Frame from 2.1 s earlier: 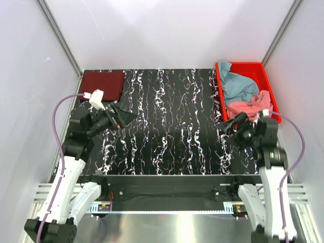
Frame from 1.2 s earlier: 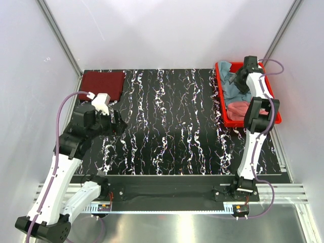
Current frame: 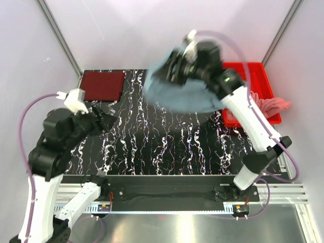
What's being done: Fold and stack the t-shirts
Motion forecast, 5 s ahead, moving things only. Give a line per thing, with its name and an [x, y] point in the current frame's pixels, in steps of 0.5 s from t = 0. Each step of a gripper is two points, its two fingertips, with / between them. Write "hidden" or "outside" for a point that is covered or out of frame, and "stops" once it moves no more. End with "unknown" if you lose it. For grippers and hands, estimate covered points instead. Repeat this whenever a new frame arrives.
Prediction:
blue-grey t-shirt: [181, 89] [162, 132] [162, 132] [162, 132] [162, 132] [163, 131] [171, 128] [185, 131] [187, 149] [154, 127] [143, 117]
robot's left gripper: [104, 118]/[116, 117] [116, 133]/[126, 130] [120, 138]/[131, 135] [111, 142]/[121, 138] [109, 145]/[122, 140] [117, 143]/[122, 141] [110, 116]/[110, 116] [81, 131]/[81, 131] [91, 127]/[91, 127] [87, 108]/[88, 108] [76, 122]/[91, 111]
robot's right gripper: [154, 74]/[161, 78] [184, 114]/[199, 116] [200, 124]/[213, 128] [197, 127]/[198, 128] [198, 123]/[198, 123] [199, 108]/[199, 108] [217, 80]/[217, 80] [297, 93]/[297, 93] [230, 65]/[230, 65] [175, 54]/[181, 57] [187, 98]/[198, 101]

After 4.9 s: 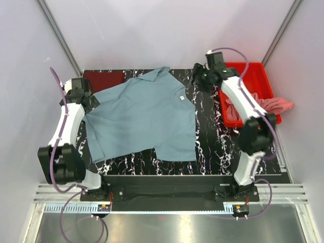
robot's left gripper: [77, 117]/[91, 107] [99, 145]/[109, 135] [105, 151]/[114, 142] [103, 147]/[113, 137] [94, 140]/[105, 130] [97, 143]/[106, 133] [98, 144]/[106, 135] [97, 145]/[106, 135] [92, 149]/[103, 139] [92, 152]/[102, 142] [95, 152]/[105, 147]
robot's right gripper: [186, 85]/[196, 90] [193, 148]/[205, 151] [189, 154]/[198, 157] [182, 138]/[182, 138] [186, 121]/[191, 123] [183, 129]/[187, 131] [179, 130]/[183, 132] [179, 130]/[182, 132] [180, 129]/[182, 130] [181, 130]/[181, 130] [183, 126]/[183, 126]

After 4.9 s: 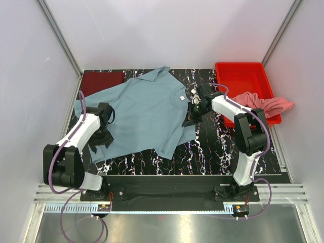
blue-grey t-shirt: [140, 115] [140, 115] [140, 115] [140, 115] [141, 114] [148, 100] [143, 95] [179, 125] [164, 133] [154, 136] [147, 96]
robot's left gripper: [95, 152]/[105, 147] [98, 160]/[105, 156] [98, 159]/[104, 156] [101, 156]/[101, 156] [95, 142]/[95, 142] [80, 120]/[80, 120] [60, 92]/[60, 92] [18, 104]/[18, 104] [66, 96]/[66, 96] [93, 102]/[93, 102] [66, 66]/[66, 66]
robot's right gripper: [183, 126]/[183, 126] [184, 128]/[184, 128] [184, 127]/[184, 127] [184, 127]/[184, 127] [186, 123]/[186, 123] [207, 81]/[207, 81] [249, 39]/[249, 39] outside [255, 32]/[255, 32] [215, 63]/[215, 63] [240, 22]/[240, 22]

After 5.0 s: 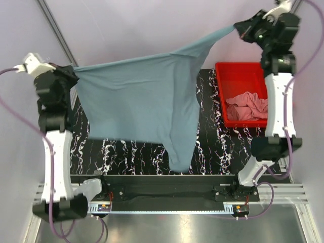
blue-grey t-shirt: [147, 96] [144, 79] [164, 111] [154, 119] [146, 119] [144, 91] [139, 66] [146, 115] [144, 136] [148, 127] [150, 123]
robot's left gripper: [69, 66]/[69, 66] [13, 86]/[13, 86] [18, 85]/[18, 85] [75, 84]/[75, 84] [93, 89]/[93, 89] [85, 69]/[85, 69] [18, 65]/[18, 65] outside [65, 91]/[65, 91] [93, 90]/[93, 90] [93, 87]/[93, 87]
robot's right gripper: [236, 24]/[236, 24] [289, 8]/[289, 8] outside [224, 36]/[224, 36] [204, 59]/[204, 59] [212, 36]/[212, 36] [272, 1]/[272, 1] [308, 18]/[308, 18] [228, 60]/[228, 60] [209, 64]/[209, 64] [203, 60]/[203, 60]

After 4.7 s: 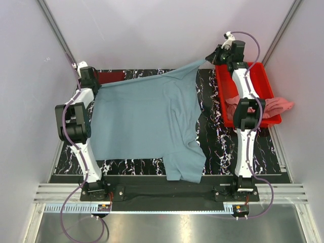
blue-grey t-shirt: [150, 123] [150, 124] [149, 125] [149, 127] [149, 127] [149, 127] [149, 127] [149, 126] [148, 123] [148, 117] [148, 110]
robot's left gripper: [93, 86]/[93, 86] [94, 87]/[94, 87] [96, 91]/[96, 91] [93, 92]/[98, 85] [96, 99]/[100, 91] [93, 98]/[96, 90] [95, 99]/[96, 96] [95, 96]/[95, 96] [82, 76]/[82, 76] [81, 78]/[81, 78] [76, 56]/[76, 56]
robot's right gripper: [207, 59]/[207, 59] [202, 61]/[202, 61] [202, 66]/[202, 66] [201, 73]/[201, 73] [200, 77]/[200, 77] [200, 77]/[200, 77] [200, 76]/[200, 76] [201, 71]/[201, 71] [204, 61]/[204, 61] [208, 49]/[208, 49] [216, 34]/[216, 34]

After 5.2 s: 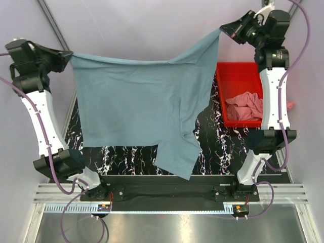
blue-grey t-shirt: [147, 103] [148, 100] [150, 99] [150, 92] [141, 85] [136, 76] [139, 76] [157, 92] [167, 94] [157, 80] [144, 100]
robot's left gripper: [70, 52]/[70, 52] [70, 60]/[70, 60] [53, 57]/[53, 57] [31, 42]/[31, 42] [26, 29]/[26, 29] [14, 35]/[14, 35] [13, 16]/[13, 16] [50, 42]/[50, 42] [90, 19]/[90, 19] [96, 31]/[96, 31] [38, 64]/[38, 64]
robot's right gripper: [221, 27]/[221, 27] [222, 43]/[222, 43] [250, 22]/[250, 22] [257, 13]/[257, 13] outside outside outside [265, 3]/[265, 3] [241, 5]/[241, 5] [220, 11]/[220, 11] [268, 40]/[268, 40]

